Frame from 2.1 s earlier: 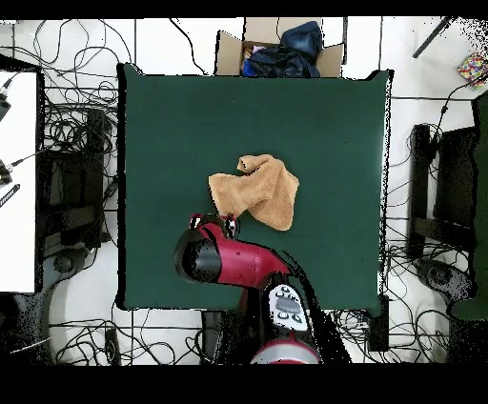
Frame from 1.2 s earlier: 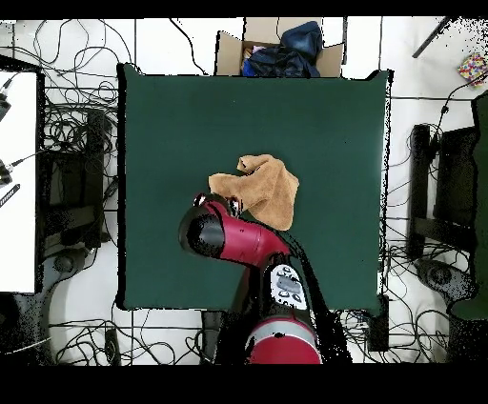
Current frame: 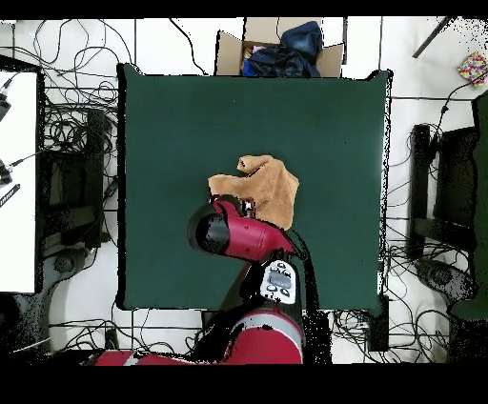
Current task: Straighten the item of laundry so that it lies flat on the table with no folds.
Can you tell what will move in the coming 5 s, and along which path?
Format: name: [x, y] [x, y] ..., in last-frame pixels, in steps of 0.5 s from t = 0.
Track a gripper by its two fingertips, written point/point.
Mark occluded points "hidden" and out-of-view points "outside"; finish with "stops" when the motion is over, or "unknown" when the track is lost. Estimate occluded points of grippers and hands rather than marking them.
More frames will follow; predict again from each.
tan towel: [258, 193] [258, 196] [257, 196] [253, 198] [237, 210] [236, 211] [236, 211] [232, 214] [215, 231] [199, 247] [186, 255]
gripper: [233, 197]/[247, 198] [239, 205]/[252, 206] [238, 203]/[250, 205] [225, 210]/[238, 213] [198, 231]/[211, 233] [200, 229]/[213, 230] [206, 229]/[212, 229] [207, 234]/[207, 234] [187, 257]/[187, 257] [165, 272]/[165, 272] [152, 275]/[155, 276]

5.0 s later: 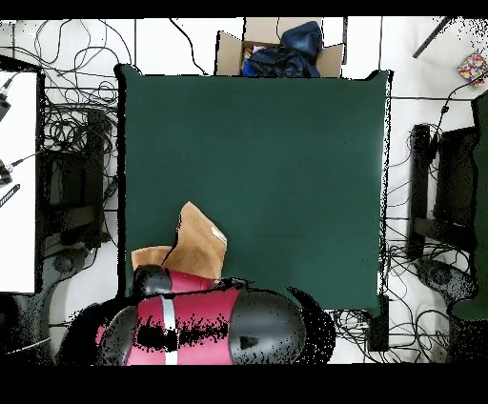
tan towel: [186, 255] [187, 255] [187, 255] [187, 255] [187, 255] [187, 254] [188, 254] [189, 253] [189, 253] [189, 252] [189, 245]
gripper: [152, 275]/[155, 276] [138, 274]/[151, 276] [131, 280]/[146, 282] [144, 246]/[158, 250] [164, 223]/[177, 228] [184, 225]/[196, 230] [194, 227]/[205, 232] [198, 226]/[198, 226] [198, 225]/[198, 225] [198, 225]/[198, 225] [199, 201]/[199, 201]

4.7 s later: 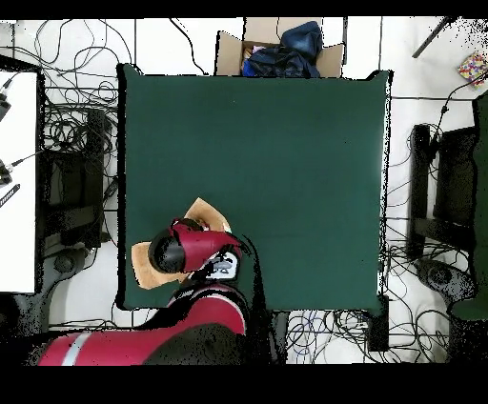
tan towel: [189, 252] [189, 241] stops
gripper: [199, 221]/[199, 221] [200, 192]/[200, 192] [211, 190]/[211, 190] [218, 200]/[218, 200] [214, 212]/[214, 212] [211, 213]/[211, 213] [209, 218]/[209, 219] [198, 216]/[210, 220] [187, 209]/[200, 212] [188, 207]/[200, 210] [189, 203]/[199, 206]

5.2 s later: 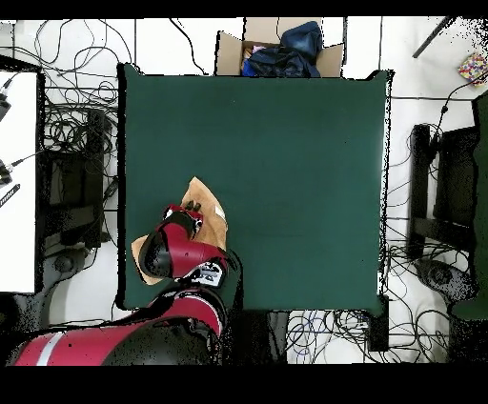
tan towel: [186, 241] [187, 241] [196, 233] [223, 228] [247, 231] [259, 241] [250, 232] [255, 234] stops
gripper: [193, 203]/[195, 204] [195, 203]/[195, 203] [217, 201]/[217, 201] [255, 210]/[255, 210] [287, 231]/[287, 231] [299, 262]/[299, 262] [280, 224]/[280, 224] [278, 235]/[291, 238] [265, 231]/[279, 235] [240, 210]/[254, 213] [236, 193]/[249, 196]

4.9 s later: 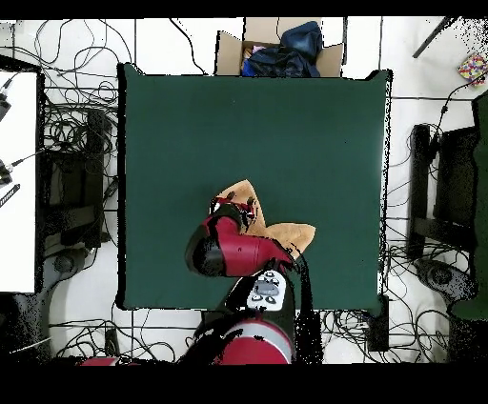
tan towel: [255, 234] [255, 234] [255, 233] [253, 232] [252, 232] [248, 228] [234, 205] [228, 191] [229, 193] stops
gripper: [236, 193]/[249, 196] [236, 201]/[248, 204] [235, 204]/[245, 206] [236, 203]/[236, 203] [236, 203]/[236, 203] [233, 200]/[233, 200] [215, 173]/[215, 173] [210, 155]/[210, 155] [204, 156]/[212, 158] [195, 161]/[208, 164] [194, 164]/[207, 166]

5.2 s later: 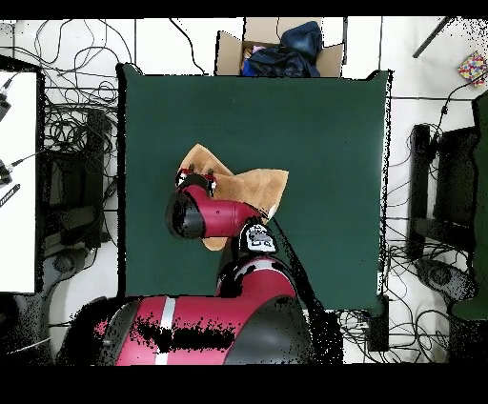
gripper: [194, 165]/[207, 168] [190, 167]/[203, 170] [186, 161]/[200, 164] [194, 163]/[208, 166] [219, 175]/[233, 179] [239, 189]/[252, 192] [241, 194]/[254, 196] [254, 196]/[267, 199] [278, 193]/[292, 196] [282, 195]/[295, 199] [276, 203]/[289, 207]

